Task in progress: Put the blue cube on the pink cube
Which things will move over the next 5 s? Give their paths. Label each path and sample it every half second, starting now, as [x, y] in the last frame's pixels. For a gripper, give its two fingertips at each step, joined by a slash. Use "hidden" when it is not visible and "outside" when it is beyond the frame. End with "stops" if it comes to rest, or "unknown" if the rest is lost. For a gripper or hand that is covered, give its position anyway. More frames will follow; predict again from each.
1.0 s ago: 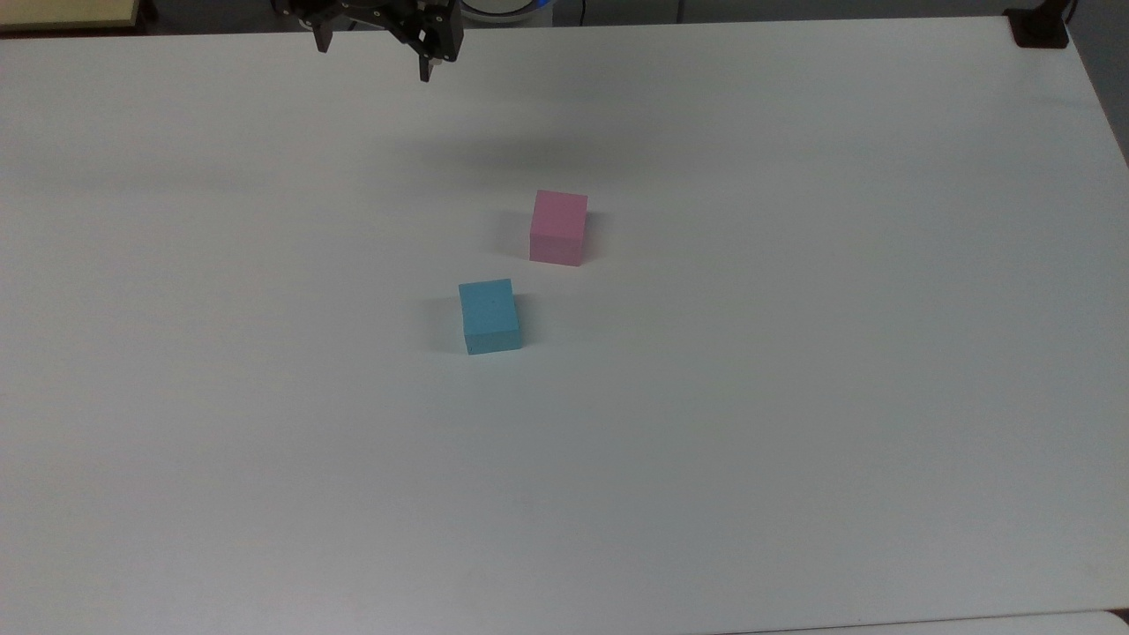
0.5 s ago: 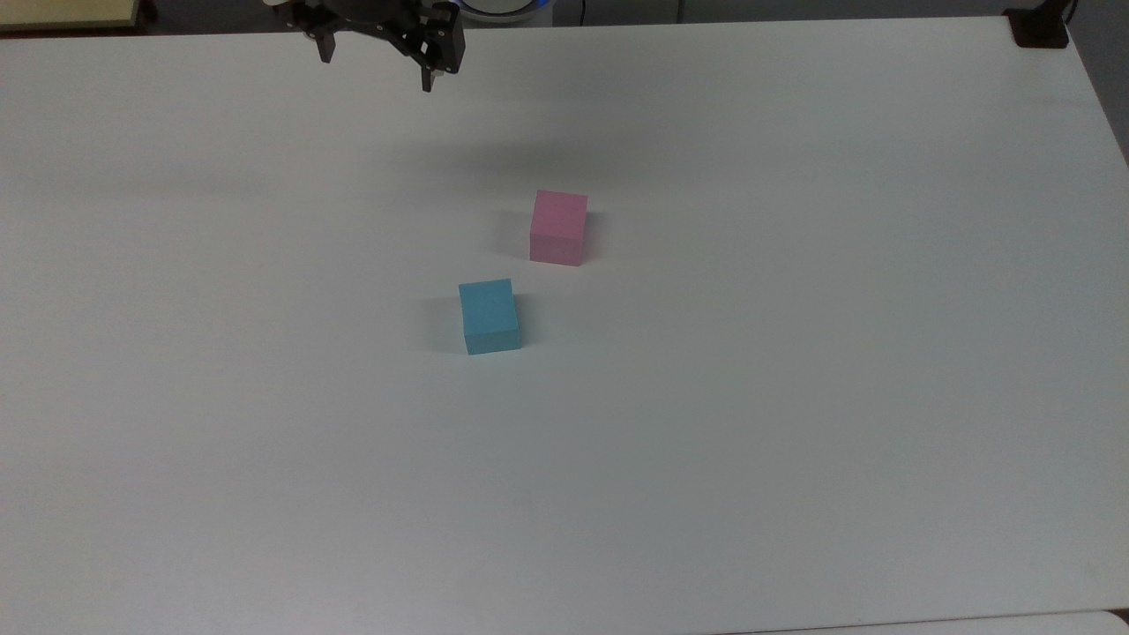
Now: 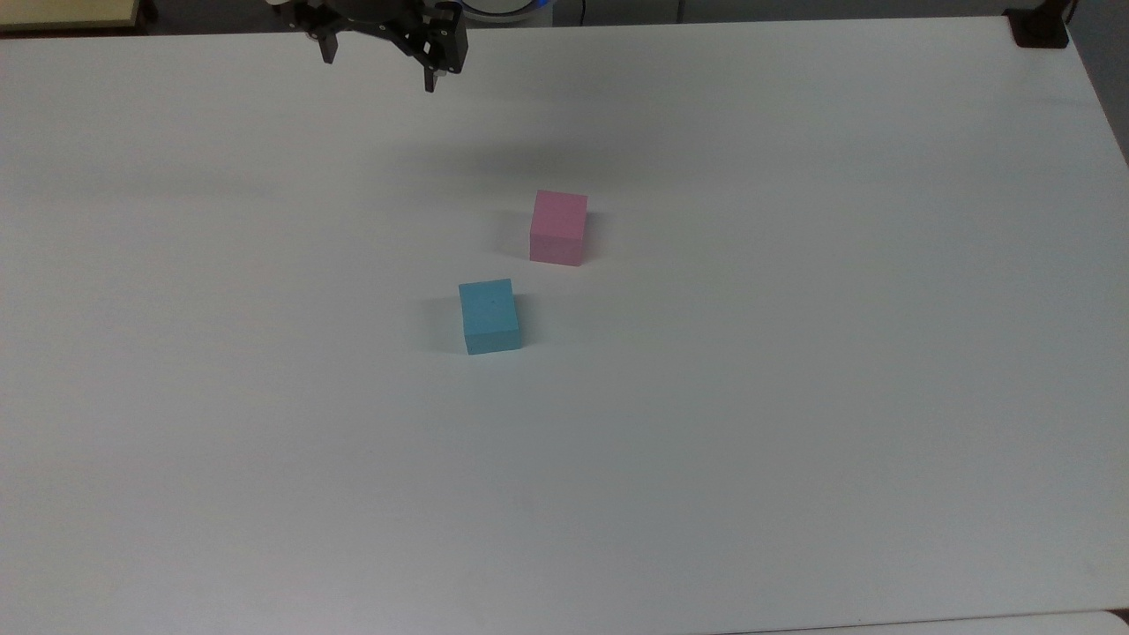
blue cube: [490, 316] [490, 316] [490, 316] [490, 316] [490, 316] [497, 310] [501, 302] [495, 298] [543, 220] [566, 192] [558, 201]
gripper: [339, 58]/[428, 83] [374, 121]/[462, 140] [443, 268]/[525, 270] [473, 318]/[537, 317] [439, 317]/[518, 311] [468, 313]/[539, 303] [468, 310]/[532, 302] [474, 307]/[519, 302] [501, 232]/[552, 230] [548, 195]/[594, 194] [536, 206]/[582, 206]

